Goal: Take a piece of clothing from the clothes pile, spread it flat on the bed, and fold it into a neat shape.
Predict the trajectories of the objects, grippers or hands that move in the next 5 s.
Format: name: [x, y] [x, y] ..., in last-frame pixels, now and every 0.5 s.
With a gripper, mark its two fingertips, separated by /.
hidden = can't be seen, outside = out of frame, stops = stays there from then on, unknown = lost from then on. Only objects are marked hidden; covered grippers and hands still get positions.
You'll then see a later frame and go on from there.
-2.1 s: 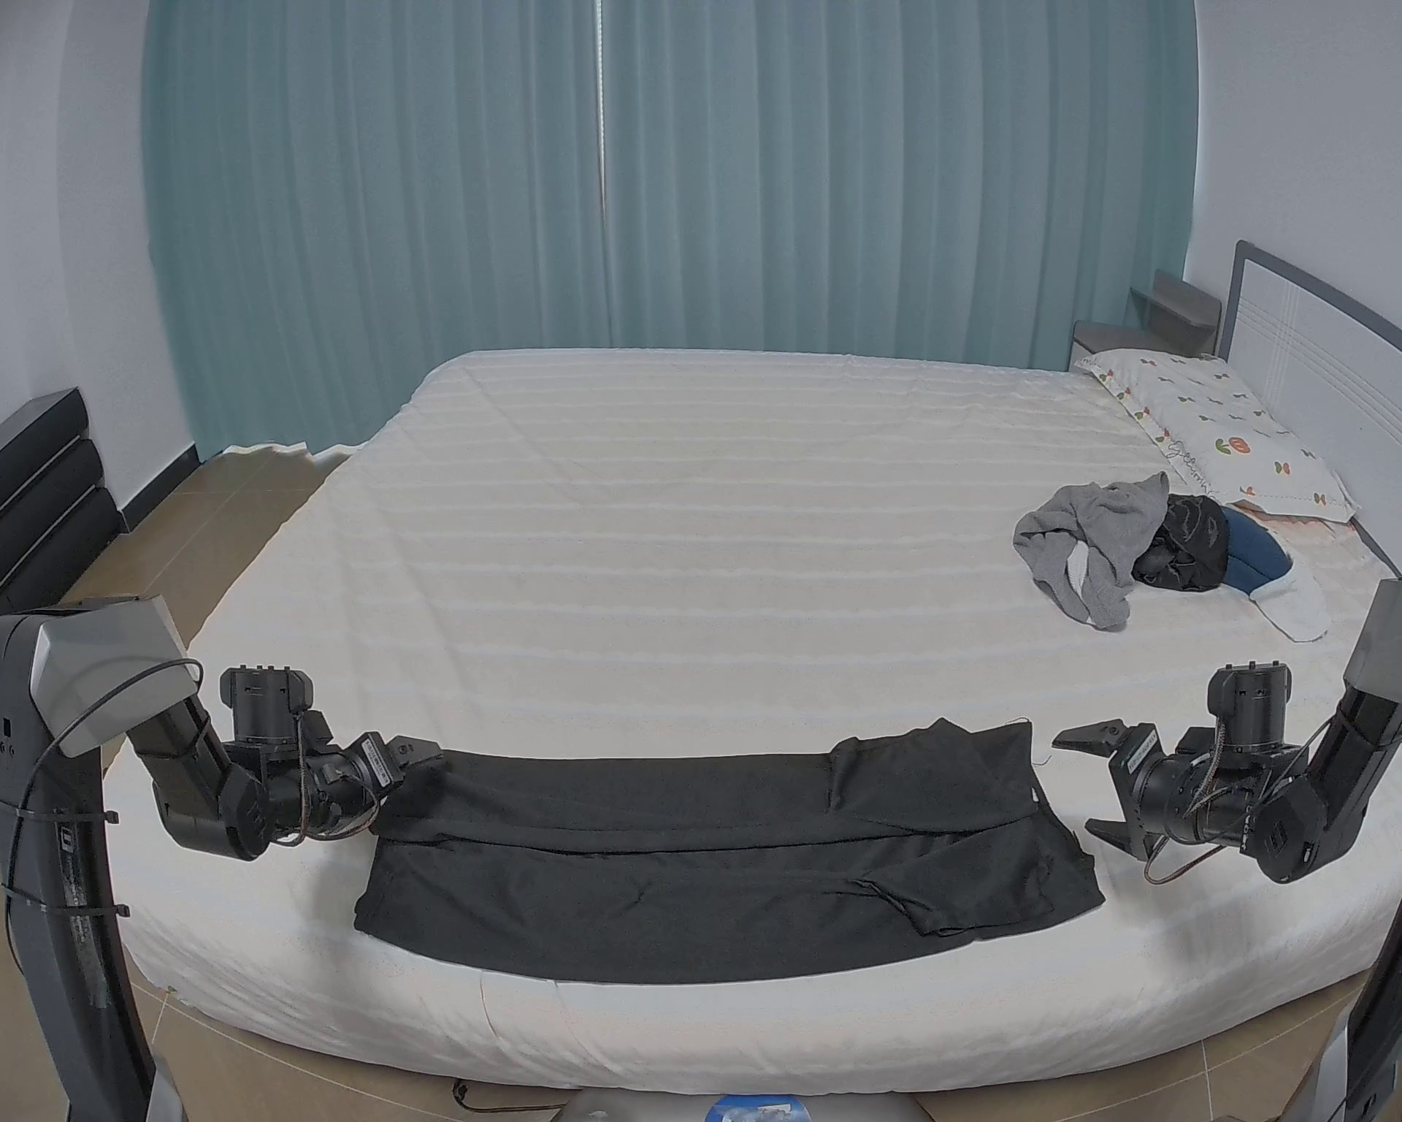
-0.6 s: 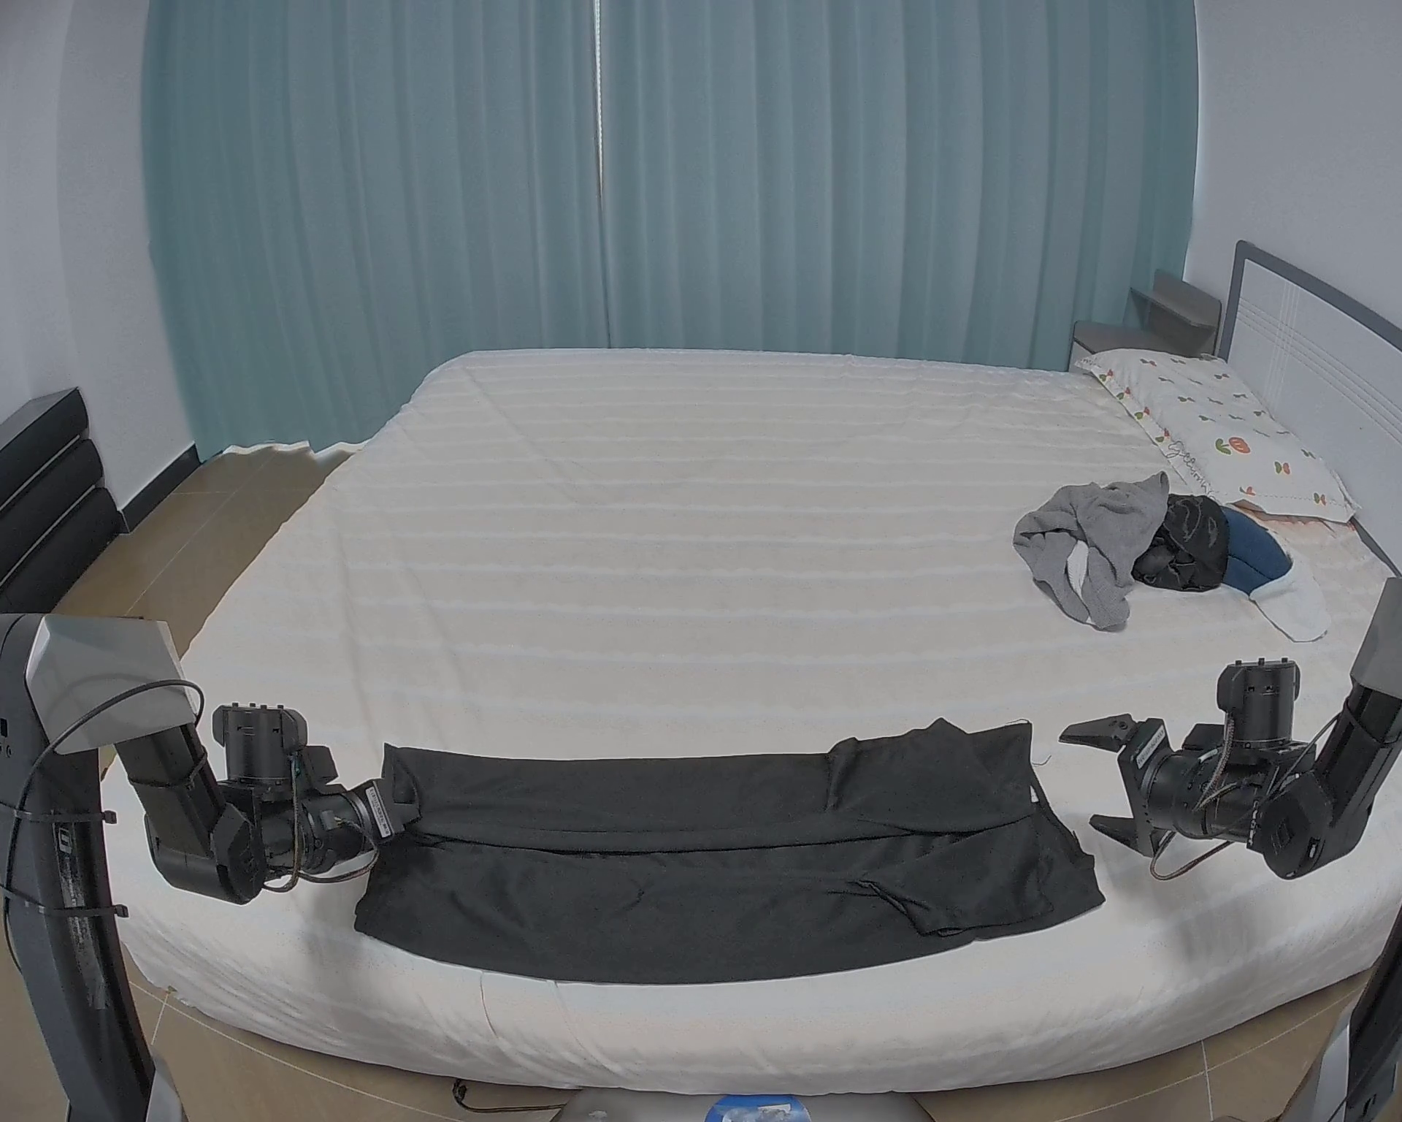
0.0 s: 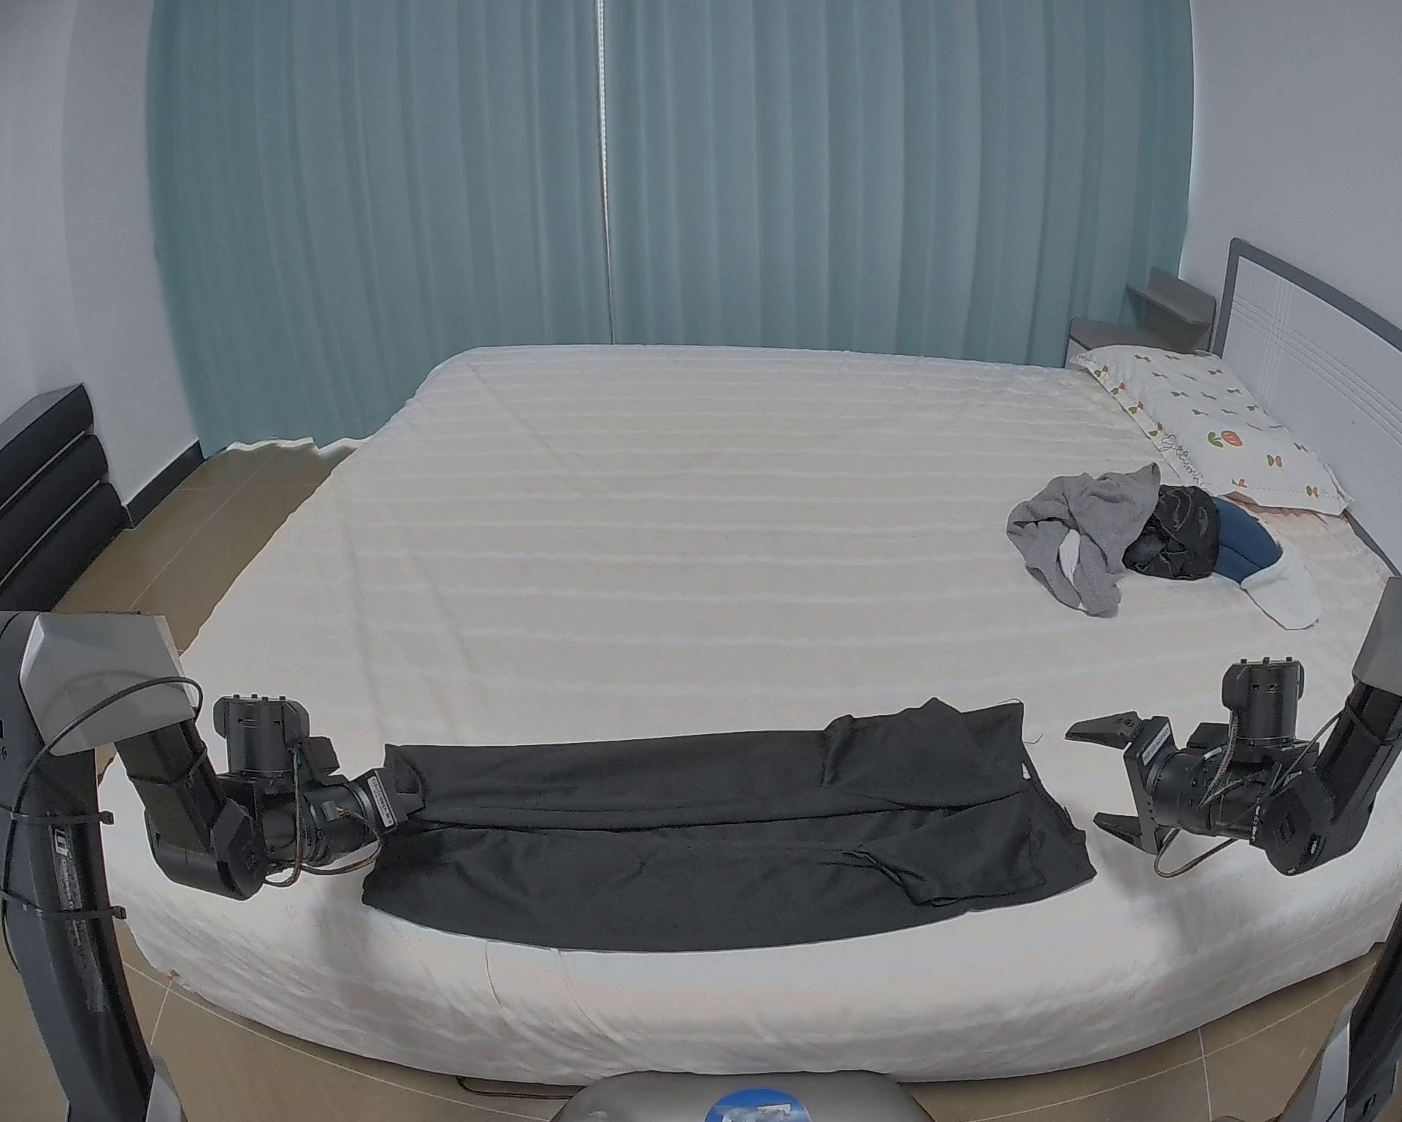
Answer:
black trousers: [740, 831] [738, 824] [738, 824] [738, 819] [736, 791] [736, 791] [707, 790] [669, 790] [627, 792] [609, 794] [610, 796]
robot's left gripper: [414, 805]/[420, 802] [420, 792]/[425, 789] [423, 780]/[428, 776] [424, 778]/[429, 774] [425, 768]/[430, 764] [446, 752]/[451, 747] [477, 728]/[483, 723] [540, 687]/[546, 682] [628, 678]/[635, 672] [676, 694]/[685, 688] [662, 721]/[750, 653]

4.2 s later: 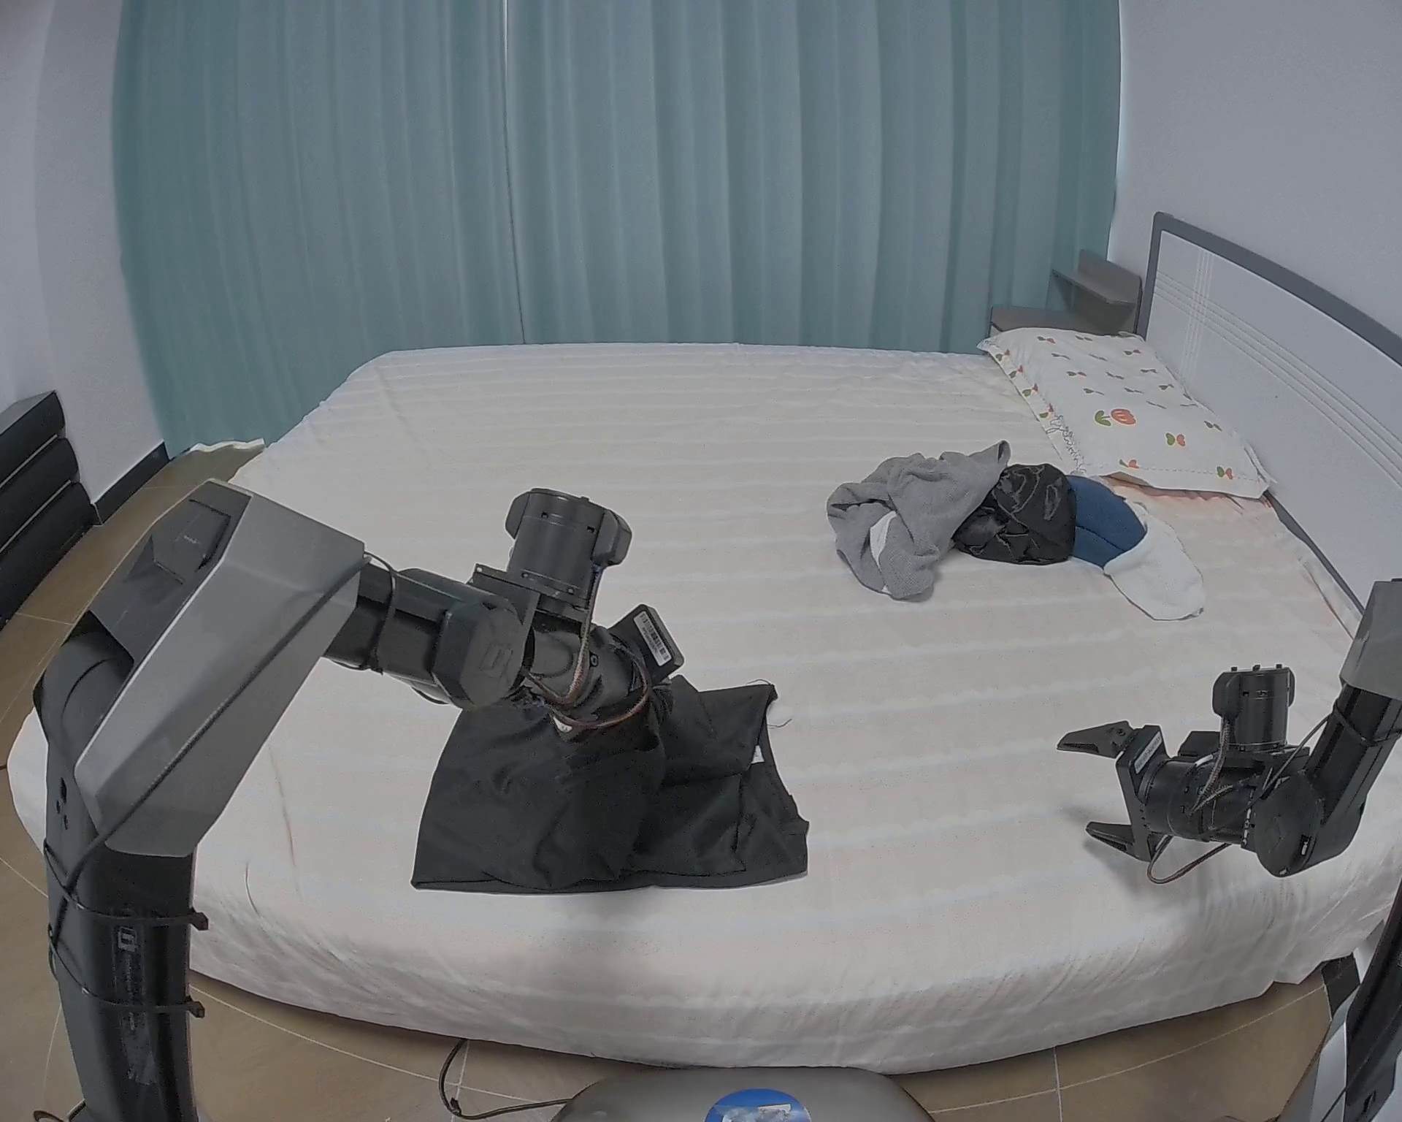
black trousers: [609, 793] [610, 795] [611, 796] [610, 798] [666, 800] [747, 802] [816, 809] [828, 828] [829, 836] stops
robot's left gripper: [660, 690]/[667, 685] [674, 709]/[729, 671] [621, 740]/[706, 671] [538, 769]/[595, 681] [489, 788]/[533, 695] stops
robot's right gripper: [1065, 736]/[1091, 817] [1061, 740]/[1088, 820] [1060, 742]/[1088, 823] [1047, 754]/[1076, 833] [1033, 773]/[1064, 852] [1030, 774]/[1061, 853] [1029, 779]/[1059, 857] [1019, 775]/[1056, 848] [923, 775]/[1001, 811] [871, 793]/[968, 798] [865, 813]/[962, 814]

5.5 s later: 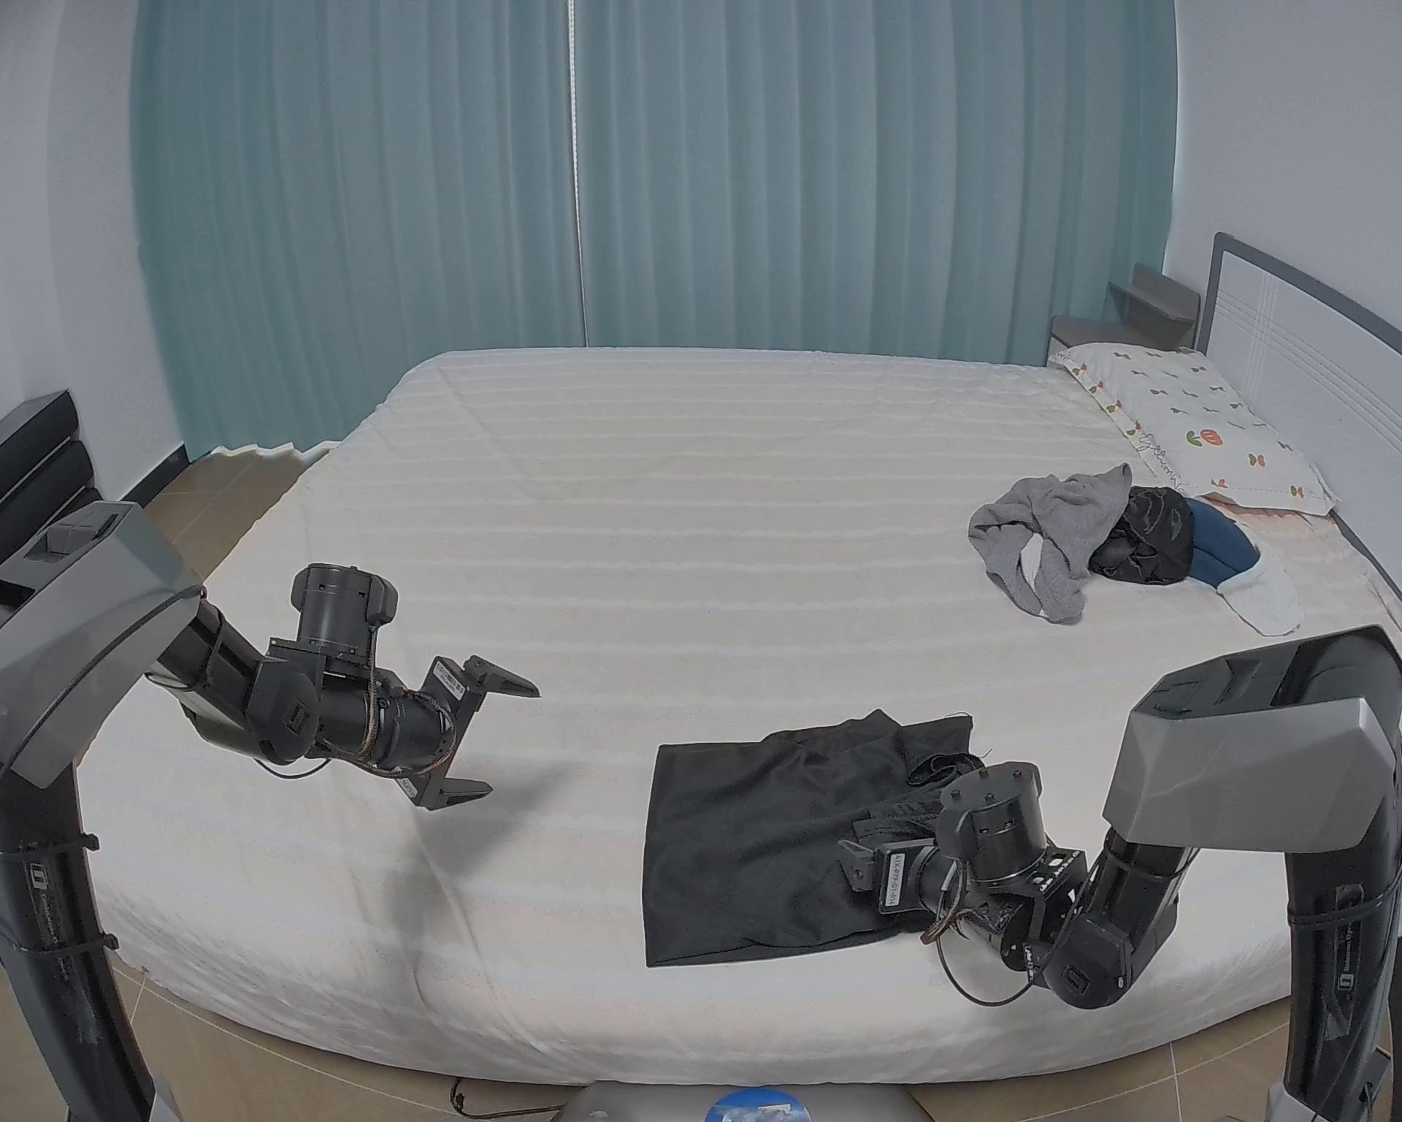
robot's right gripper: [853, 837]/[953, 828] [920, 845]/[1018, 838] [992, 851]/[1085, 846] [1036, 836]/[1126, 834] [1014, 726]/[1097, 743] [852, 693]/[929, 735] [831, 716]/[905, 759] [895, 685]/[963, 732] [920, 666]/[981, 718] [926, 694]/[954, 717] [970, 697]/[973, 699]

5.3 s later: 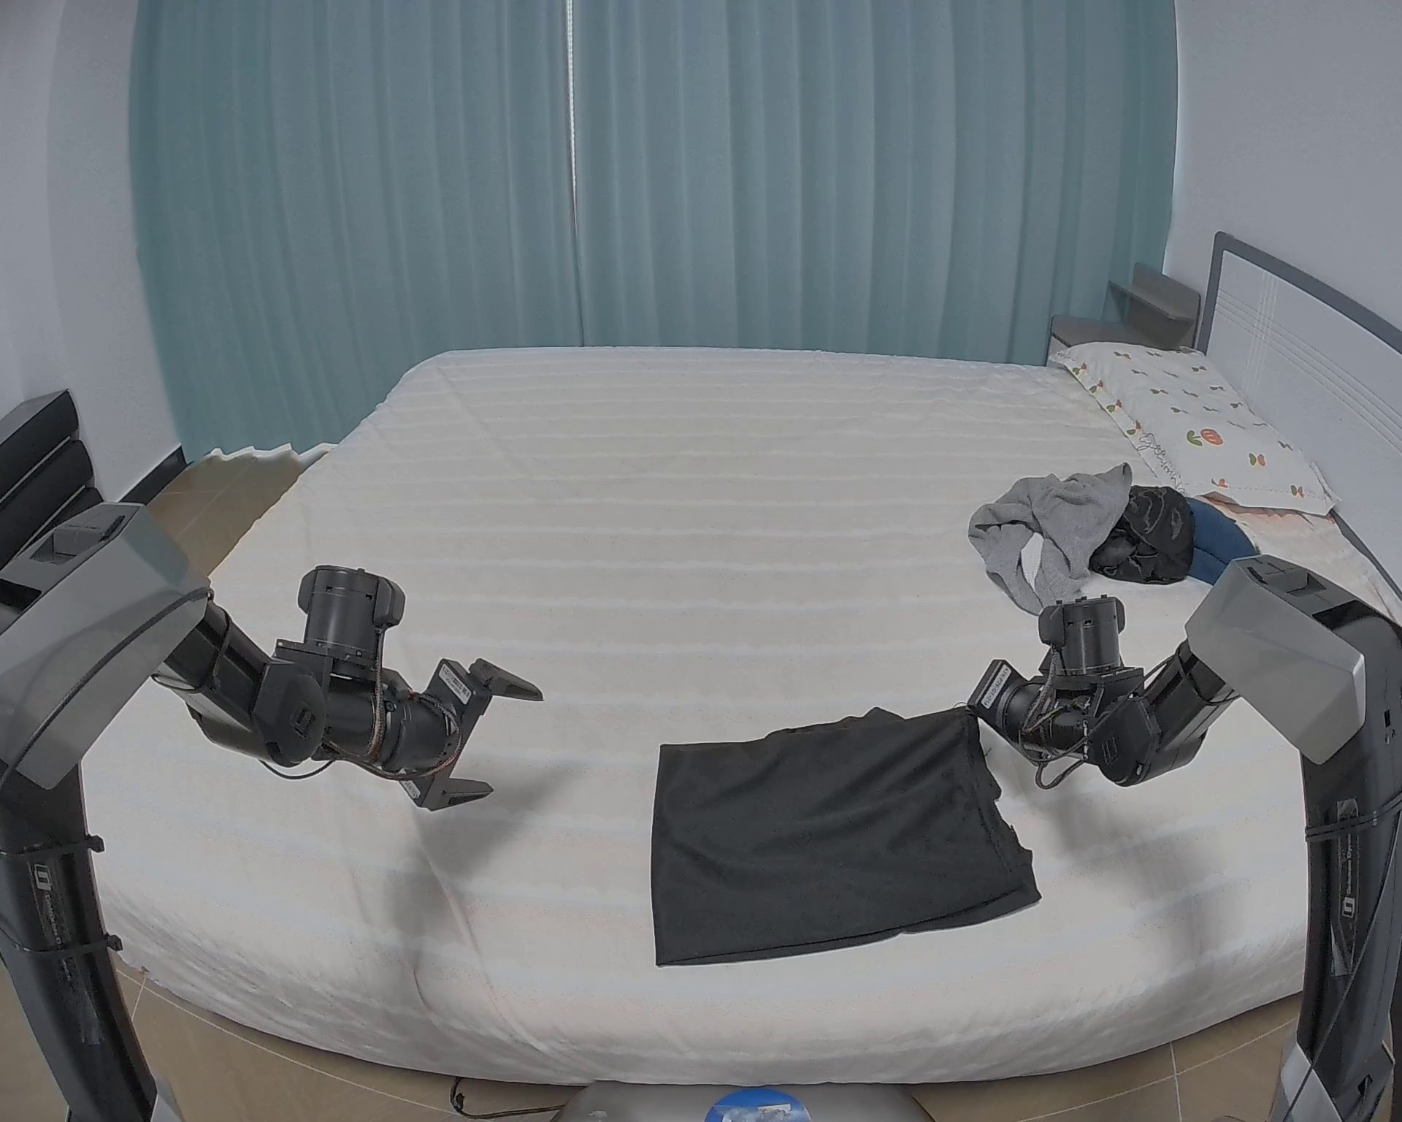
black trousers: [833, 839] [833, 827] [833, 816] [811, 812] [775, 815] [747, 817] stops
robot's right gripper: [976, 697]/[979, 700] [951, 676]/[1003, 738] [963, 700]/[1009, 767] [964, 693]/[1010, 761] [932, 720]/[985, 778] [862, 797]/[929, 829] [905, 839]/[912, 841] [931, 852]/[936, 853] [902, 802]/[966, 819] [865, 684]/[926, 722] [850, 681]/[906, 719]

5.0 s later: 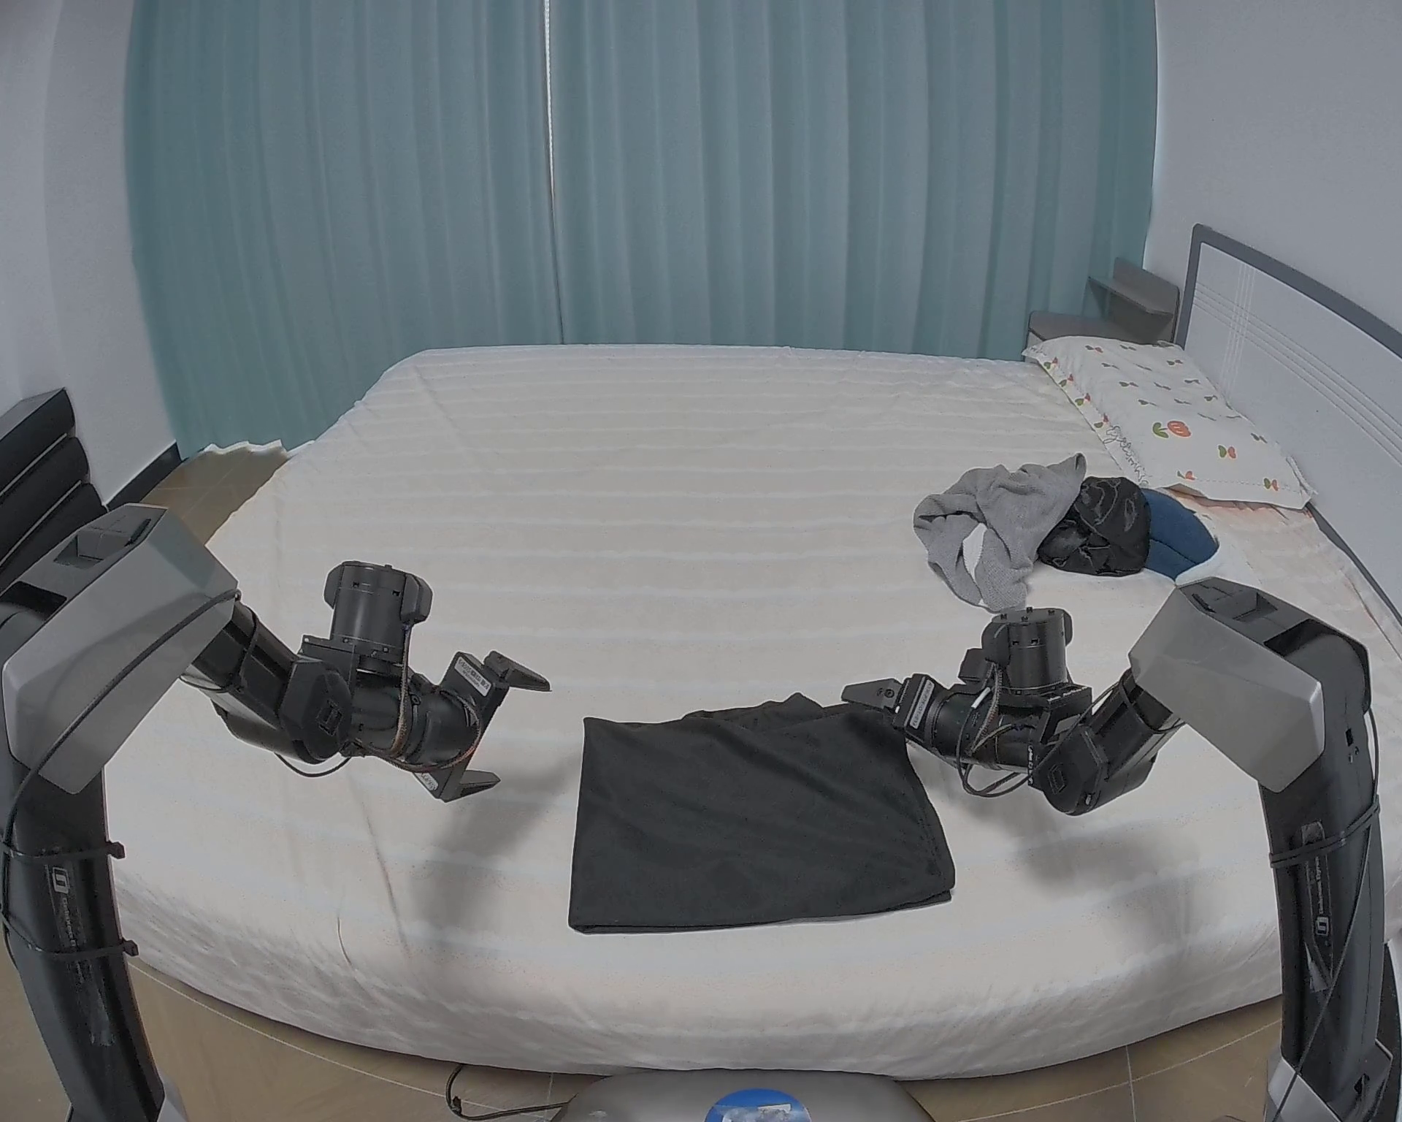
robot's left gripper: [497, 778]/[546, 689] [498, 776]/[546, 688] [500, 773]/[549, 685] [530, 743]/[593, 670] [566, 745]/[633, 684] [598, 724]/[602, 720] [590, 718]/[594, 714] [579, 738]/[613, 705] [549, 735]/[602, 660] [507, 715]/[547, 629] [504, 712]/[544, 626]
robot's right gripper: [850, 681]/[906, 719] [886, 689]/[889, 691] [908, 671]/[911, 673] [908, 679]/[911, 681] [905, 678]/[908, 680] [908, 673]/[911, 675] [916, 669]/[919, 671] [904, 676]/[921, 688] [920, 685]/[974, 735] [910, 781]/[970, 827] [897, 805]/[959, 847]

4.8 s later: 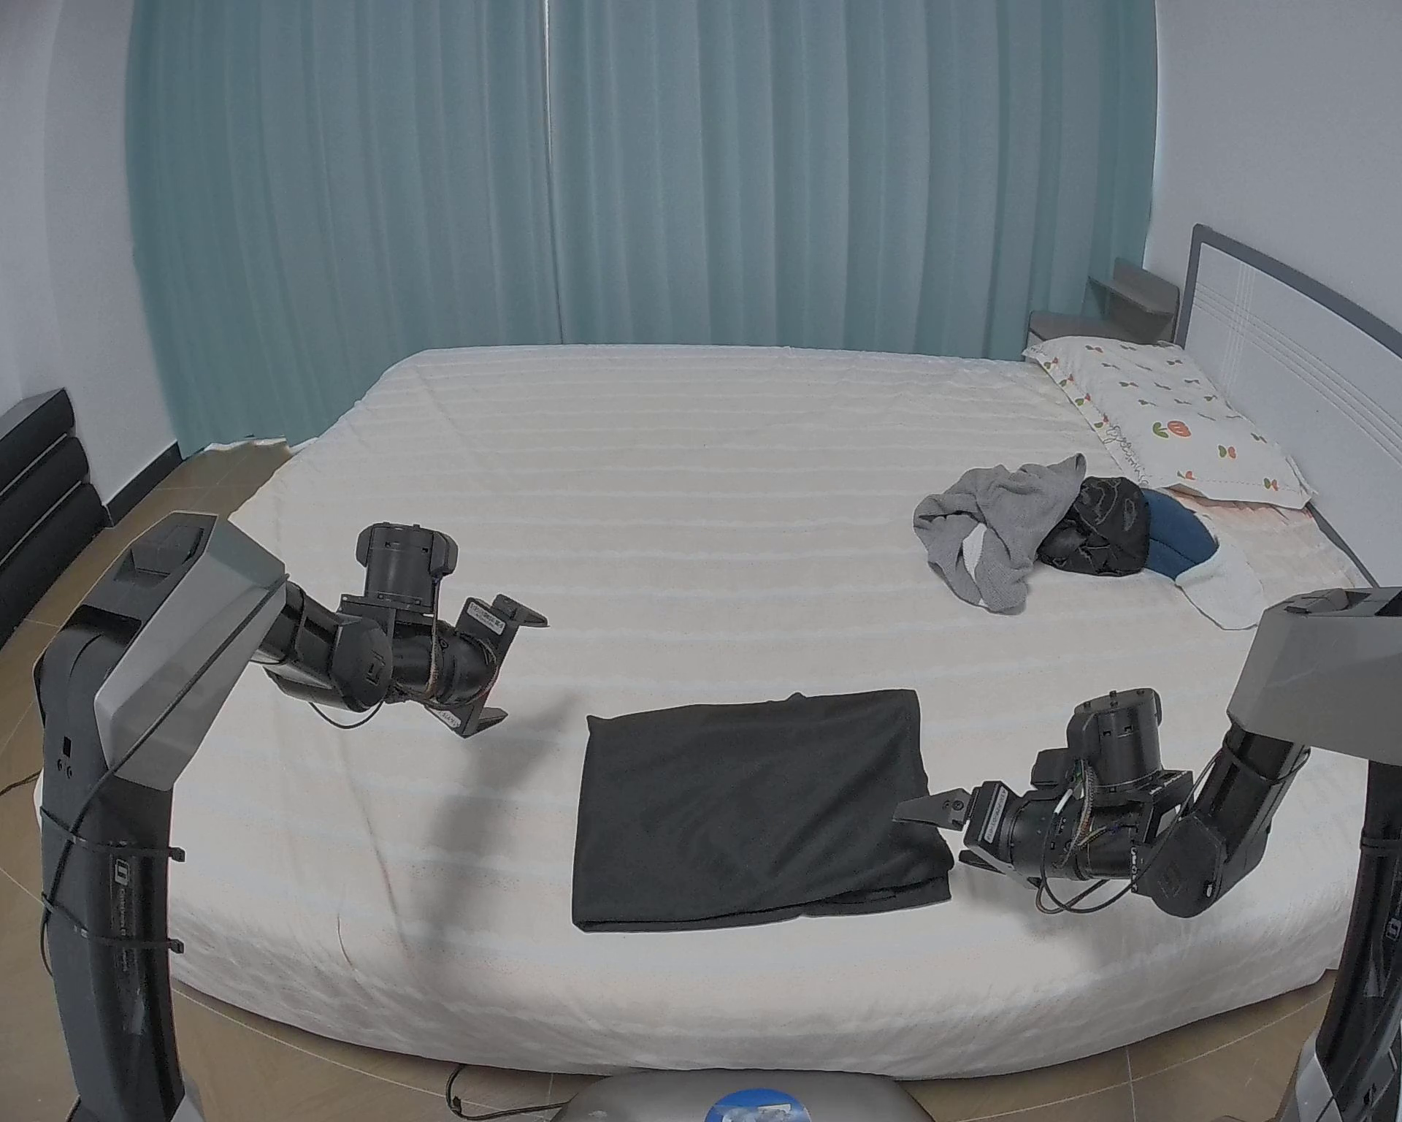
robot's left gripper: [504, 713]/[543, 627] [504, 712]/[544, 627] [504, 713]/[543, 628] [504, 714]/[543, 629] [504, 714]/[544, 629] [505, 720]/[548, 637] [520, 764]/[582, 697] [556, 788]/[625, 727] [571, 808]/[648, 760] [595, 802]/[635, 778] [599, 793]/[604, 790]
robot's right gripper: [901, 802]/[962, 845] [920, 832]/[942, 846] [942, 855]/[945, 858] [949, 859]/[953, 862] [955, 864]/[959, 866] [931, 840]/[996, 876] [965, 772]/[1012, 832] [981, 726]/[1016, 796] stops

